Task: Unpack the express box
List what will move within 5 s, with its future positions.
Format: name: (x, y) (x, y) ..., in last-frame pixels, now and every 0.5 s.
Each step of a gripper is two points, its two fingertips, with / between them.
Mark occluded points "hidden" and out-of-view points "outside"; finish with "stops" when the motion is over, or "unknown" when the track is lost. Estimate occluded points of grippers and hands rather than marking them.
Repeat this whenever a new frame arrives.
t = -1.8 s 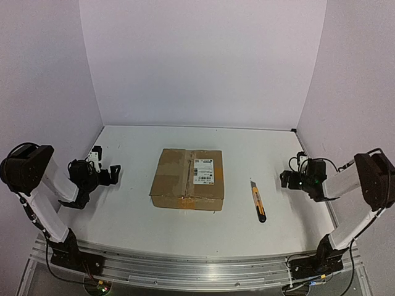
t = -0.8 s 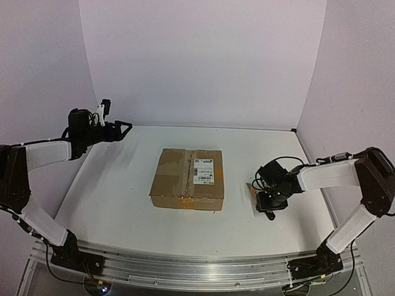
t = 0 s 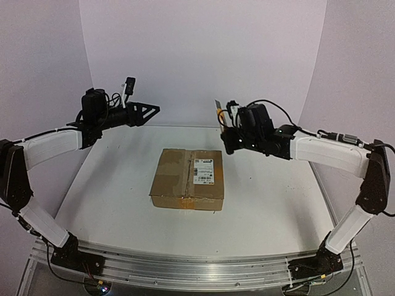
orange and black utility knife: (223, 126) (176, 119) (175, 117) (169, 107) (169, 97) (171, 91) (173, 91) (180, 108) (182, 124) (179, 131) (177, 135)
robot's left gripper: (151, 108)/(159, 109) (166, 102)/(171, 102) (169, 100)/(170, 99) (161, 89)/(162, 89) (159, 76)/(159, 76) (160, 74)/(160, 73) (162, 73)/(162, 73) (144, 95)/(149, 97) (161, 108)/(159, 131) (166, 130)/(162, 145) (165, 139)/(164, 140)
robot's right gripper: (223, 137)/(229, 136) (178, 129)/(183, 127) (176, 127)/(181, 124) (185, 113)/(198, 113) (175, 104)/(177, 106) (176, 96)/(177, 98) (176, 96)/(176, 97) (196, 112)/(198, 113) (187, 128)/(189, 126) (178, 140)/(180, 137) (177, 139)/(179, 136)

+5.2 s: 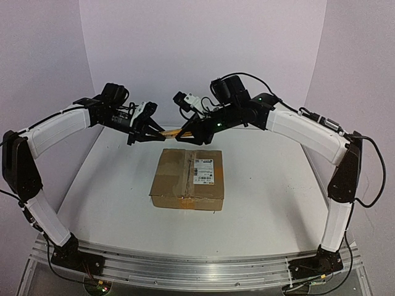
brown cardboard box: (188, 179) (188, 179) (188, 179) (188, 179) (188, 180) (193, 181) (196, 182) (198, 182) stops
orange and black utility knife: (178, 133) (177, 132) (179, 134) (203, 141) (230, 140) (229, 143) (209, 144) (209, 150) (209, 152) (206, 153) (203, 153)
robot's left gripper: (166, 135)/(165, 137) (167, 134)/(166, 136) (166, 135)/(165, 138) (157, 118)/(155, 140) (154, 161)/(149, 178) (165, 178)/(158, 195) (168, 149)/(158, 173) (177, 163)/(164, 183) (175, 172)/(164, 187) stops
robot's right gripper: (177, 138)/(181, 132) (175, 138)/(180, 132) (175, 137)/(177, 135) (205, 142)/(208, 141) (228, 142)/(232, 142) (225, 144)/(229, 144) (203, 146)/(207, 145) (202, 153)/(205, 152) (203, 154)/(207, 153) (201, 156)/(205, 155) (200, 153)/(203, 152)

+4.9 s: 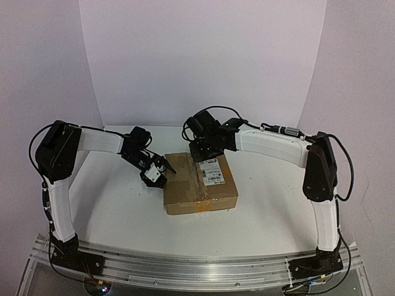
brown cardboard box: (200, 183) (200, 183) (200, 183) (200, 184) (200, 185) (200, 186) (200, 186) (202, 186) (206, 187) stops
orange and black utility knife: (202, 153) (203, 154) (203, 155) (203, 157) (203, 158) (202, 159) (201, 159) (202, 161) (205, 163) (210, 168) (213, 175)
robot's left gripper: (175, 173)/(164, 188) (175, 173)/(164, 188) (175, 174)/(164, 188) (175, 174)/(164, 188) (175, 174)/(165, 188) (175, 177)/(165, 189) (175, 177)/(165, 190) (175, 177)/(166, 190) (178, 180)/(170, 191) stops
robot's right gripper: (199, 153)/(203, 152) (200, 155)/(204, 154) (200, 156)/(204, 155) (199, 157)/(203, 155) (201, 158)/(204, 157) (202, 158)/(206, 157) (199, 159)/(203, 158) (200, 163)/(203, 161) (201, 165)/(204, 164) (205, 172)/(209, 171) (209, 179)/(212, 178)

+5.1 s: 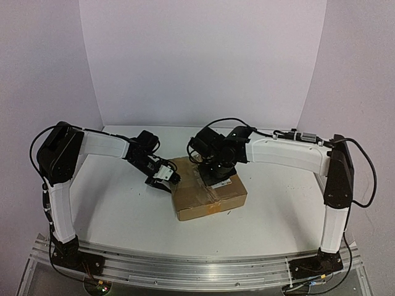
brown cardboard box: (207, 188) (207, 188) (207, 189) (207, 189) (208, 191) (207, 190) (196, 168) (191, 166) (180, 173) (180, 173) (176, 175)
orange and black utility knife: (214, 176) (217, 179) (219, 180) (223, 186) (223, 189) (225, 207) (230, 226) (235, 187) (235, 172) (232, 177) (226, 172)
robot's left gripper: (178, 180)/(172, 191) (178, 181)/(172, 191) (178, 182)/(172, 192) (178, 182)/(172, 192) (178, 183)/(172, 193) (178, 183)/(173, 193) (168, 167)/(165, 177) (166, 169)/(162, 181) (174, 151)/(169, 167) (170, 153)/(166, 170) (169, 170)/(164, 186)
robot's right gripper: (209, 181)/(213, 179) (212, 185)/(216, 183) (213, 188)/(217, 187) (216, 197)/(221, 196) (217, 198)/(221, 197) (223, 218)/(228, 216) (229, 244)/(233, 242) (234, 192)/(238, 193) (233, 175)/(236, 177) (226, 181)/(229, 183) (221, 174)/(224, 176)

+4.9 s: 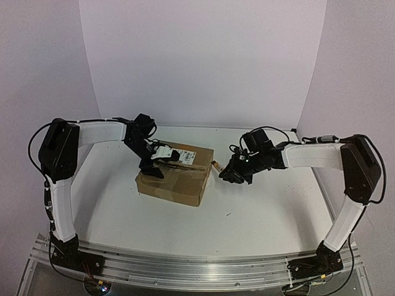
brown cardboard box: (176, 173) (175, 183) (175, 183) (174, 183) (169, 184) stops
robot's left gripper: (168, 163)/(163, 178) (177, 164)/(173, 181) (180, 160)/(178, 179) (178, 162)/(176, 177) (177, 163)/(177, 164) (174, 169)/(174, 169) stops

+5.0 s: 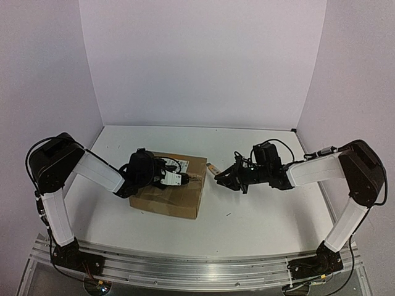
brown cardboard box: (169, 185) (171, 181) (169, 176) (169, 174) (168, 174) (167, 174) (163, 177) (162, 177) (164, 179) (165, 182) (176, 183)
orange and black utility knife: (221, 176) (218, 181) (202, 202) (210, 195) (218, 172) (217, 180) (218, 181) (215, 184) (212, 208) (209, 212) (214, 177)
robot's left gripper: (175, 168)/(175, 168) (177, 163)/(177, 164) (173, 159)/(173, 159) (172, 156)/(172, 157) (171, 157)/(171, 157) (170, 157)/(170, 158) (166, 155)/(166, 170) (162, 160)/(162, 173) (138, 137)/(143, 146) (140, 153)/(143, 162) (143, 184)/(142, 196)
robot's right gripper: (215, 179)/(216, 182) (210, 185)/(212, 188) (200, 207)/(202, 209) (209, 198)/(211, 201) (214, 179)/(216, 181) (214, 186)/(216, 189) (215, 188)/(217, 190) (213, 190)/(215, 192) (217, 208)/(220, 209) (209, 221)/(212, 221) (214, 182)/(217, 182)

